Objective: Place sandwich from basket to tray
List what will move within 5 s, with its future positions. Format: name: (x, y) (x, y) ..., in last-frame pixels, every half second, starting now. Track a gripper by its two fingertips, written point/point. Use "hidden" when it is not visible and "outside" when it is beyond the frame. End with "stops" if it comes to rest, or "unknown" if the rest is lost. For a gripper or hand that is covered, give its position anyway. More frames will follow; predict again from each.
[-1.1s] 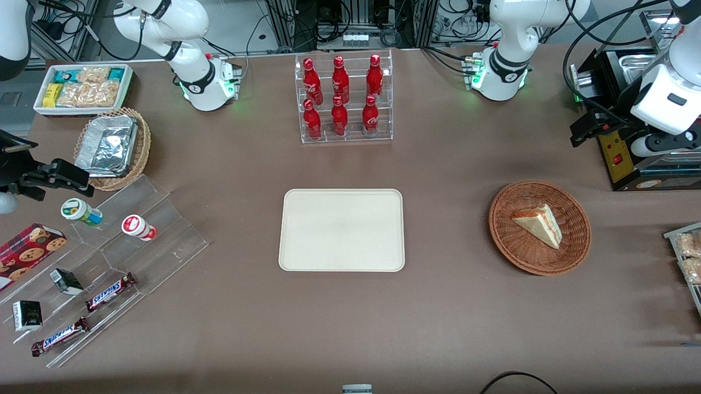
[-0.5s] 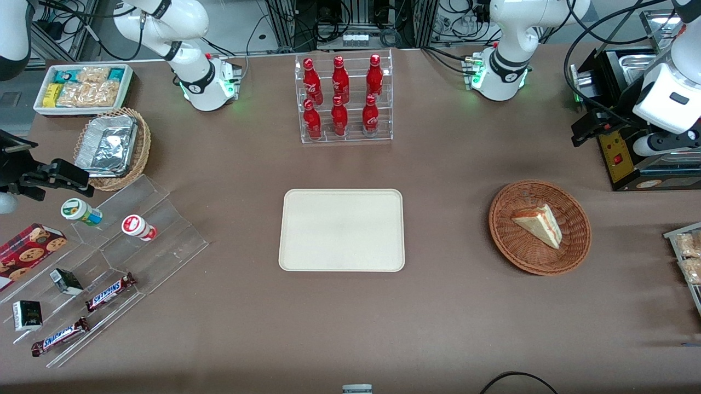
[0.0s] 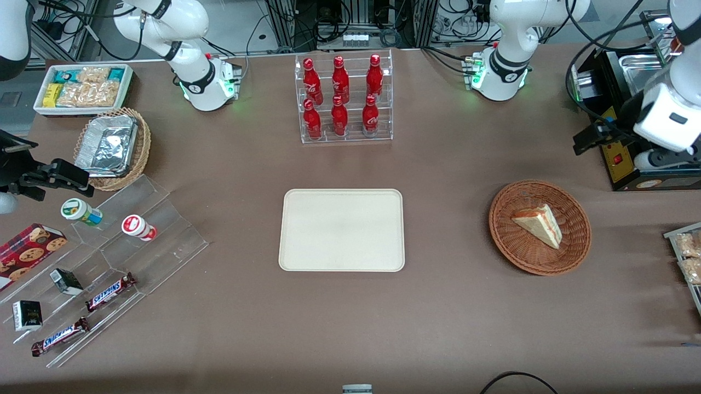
triangular sandwich: (540, 224) (540, 224) (540, 224) (540, 224) (540, 224) (541, 224) (545, 221) (504, 224) (441, 240) (409, 236) (378, 230)
gripper: (576, 151)/(619, 142) (578, 176)/(614, 161) (555, 206)/(580, 185) (538, 224)/(555, 200) (538, 229)/(553, 206) (536, 225)/(546, 212) (543, 221)/(551, 212) (503, 222)/(514, 215) (430, 228)/(443, 225) (384, 231)/(397, 231) (371, 221)/(384, 221)

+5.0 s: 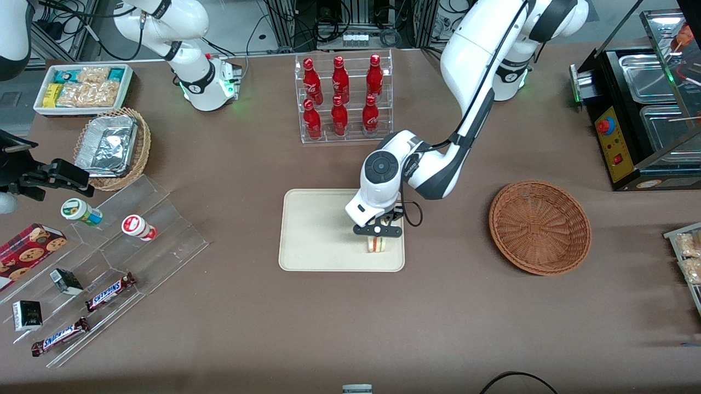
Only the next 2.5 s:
gripper: (371, 221)/(384, 221) (363, 220)/(381, 222) (364, 224)/(395, 223) (438, 222)/(474, 212) (523, 206)/(563, 199) (579, 167)/(624, 161)

